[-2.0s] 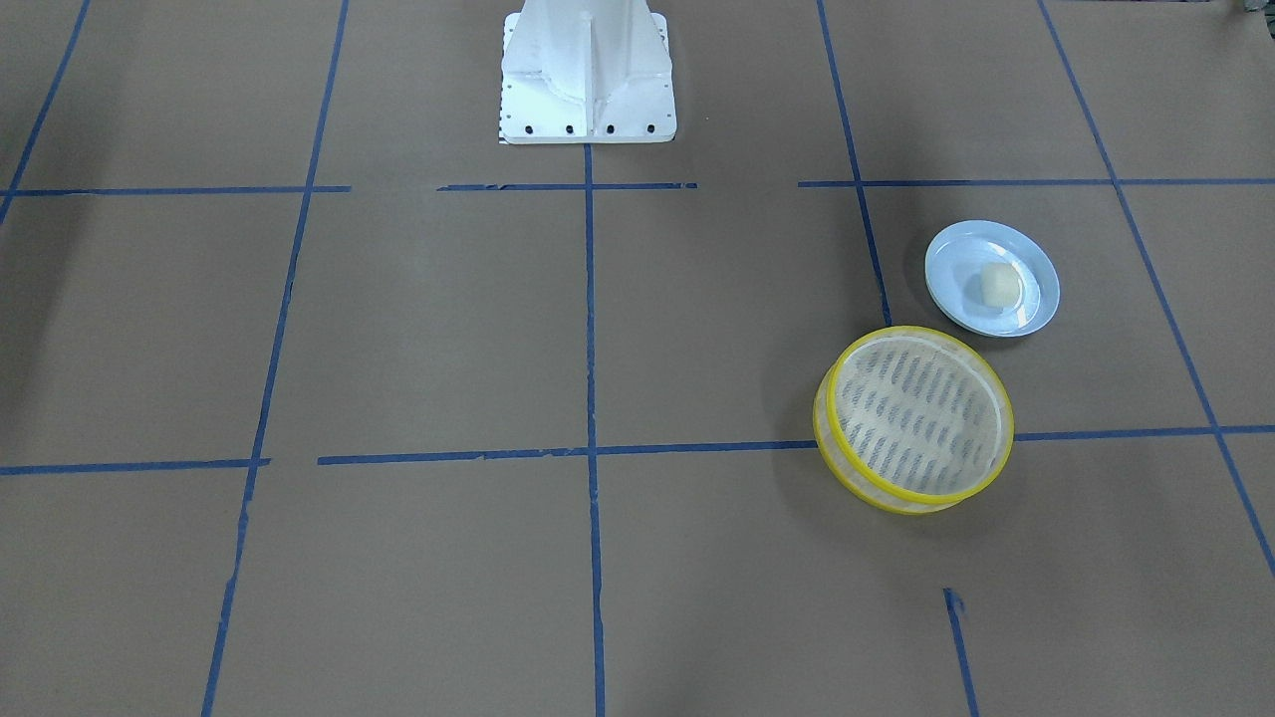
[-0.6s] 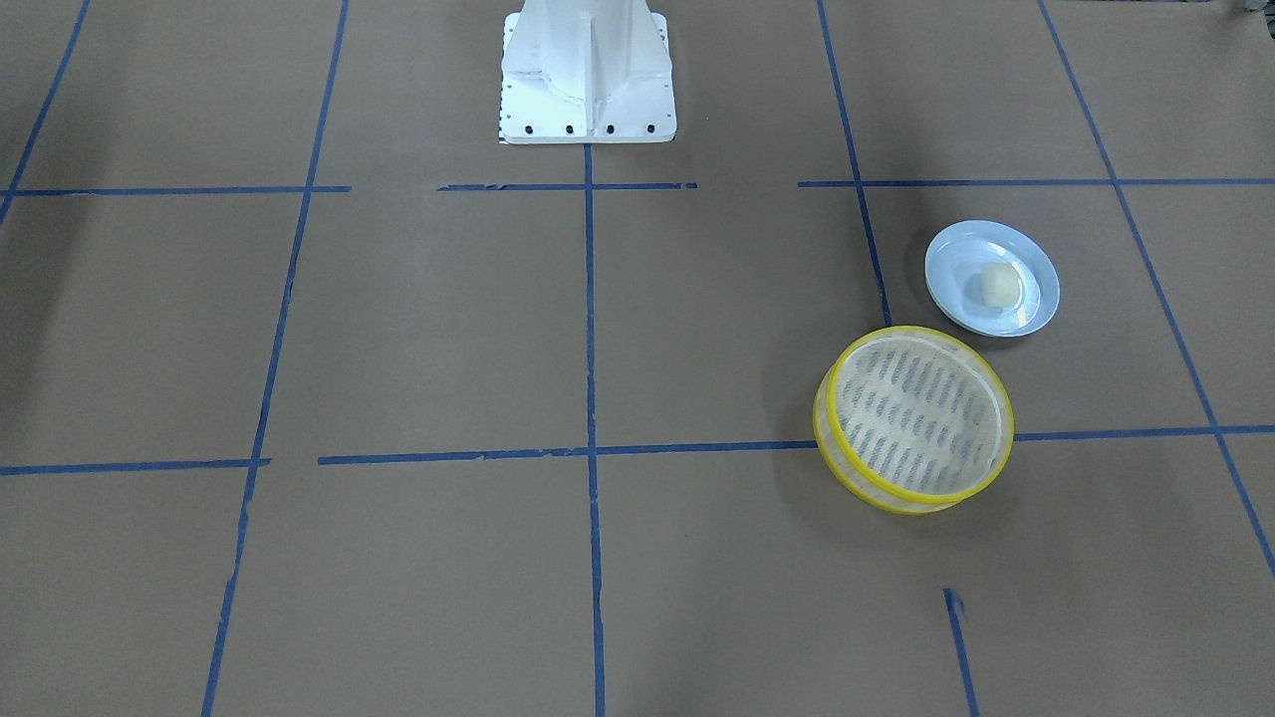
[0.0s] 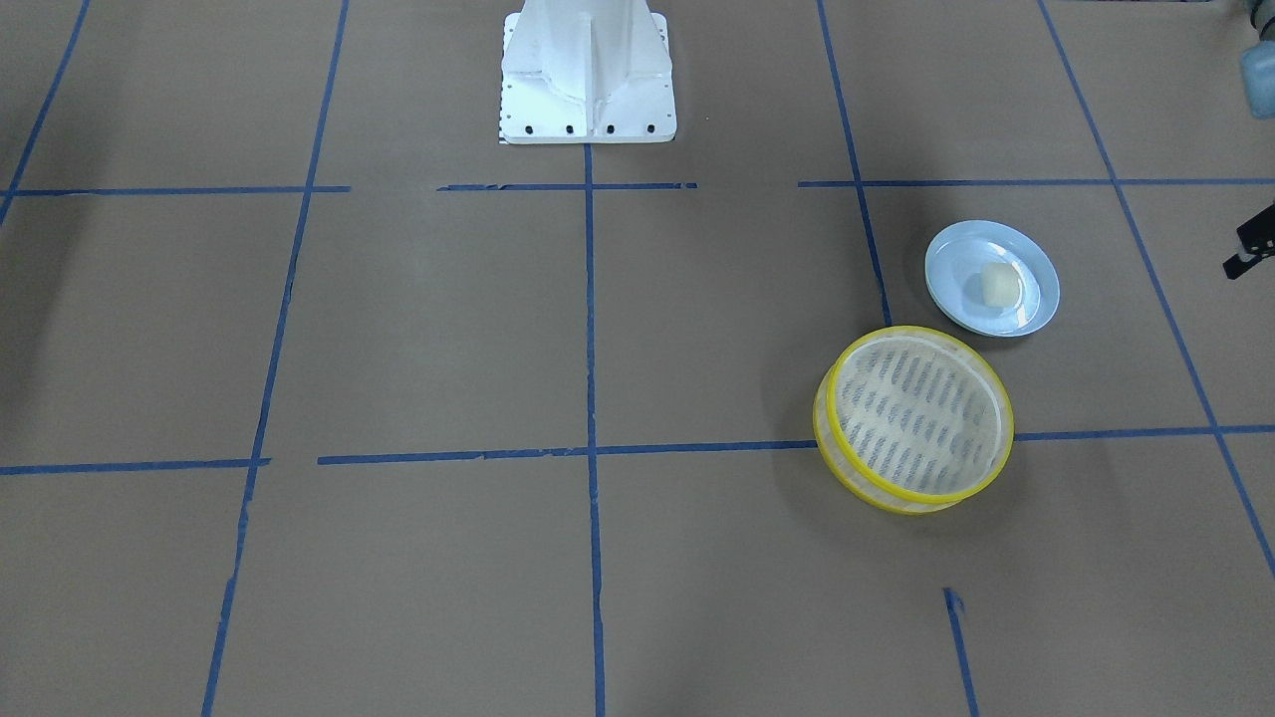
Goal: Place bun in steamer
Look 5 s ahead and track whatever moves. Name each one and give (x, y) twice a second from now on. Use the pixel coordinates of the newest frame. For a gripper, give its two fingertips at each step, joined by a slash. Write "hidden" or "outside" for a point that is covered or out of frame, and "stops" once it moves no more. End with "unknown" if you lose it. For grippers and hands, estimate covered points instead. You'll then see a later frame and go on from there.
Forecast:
white bun: (1000, 287) (1000, 287) (1000, 287) (1000, 287) (999, 288) (997, 289) (991, 287) (979, 308) (957, 359) (936, 404) (922, 412)
robot's left gripper: outside/(1233, 270) (1125, 298)/(1066, 289) (1047, 286)/(990, 284) (1028, 288)/(969, 290) (1018, 287)/(964, 289) (1000, 289)/(971, 290) (987, 286)/(967, 286) (980, 308)/(960, 307) (948, 383)/(926, 384) (937, 400)/(915, 401) (925, 409)/(903, 411)

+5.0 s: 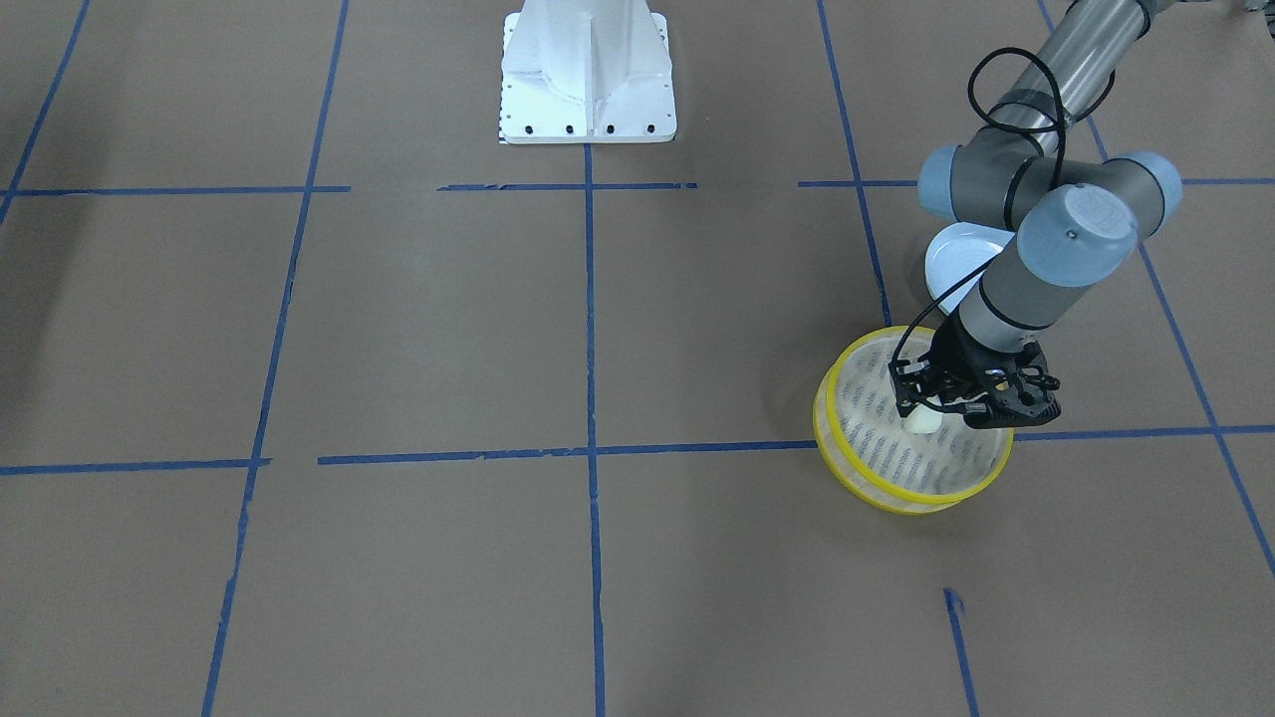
robot's left gripper: (925, 409)/(903, 411) (915, 406)/(891, 407) (916, 404)/(888, 406) (933, 402)/(881, 405) (1060, 398)/(993, 399) outside/(1273, 303) outside outside stops

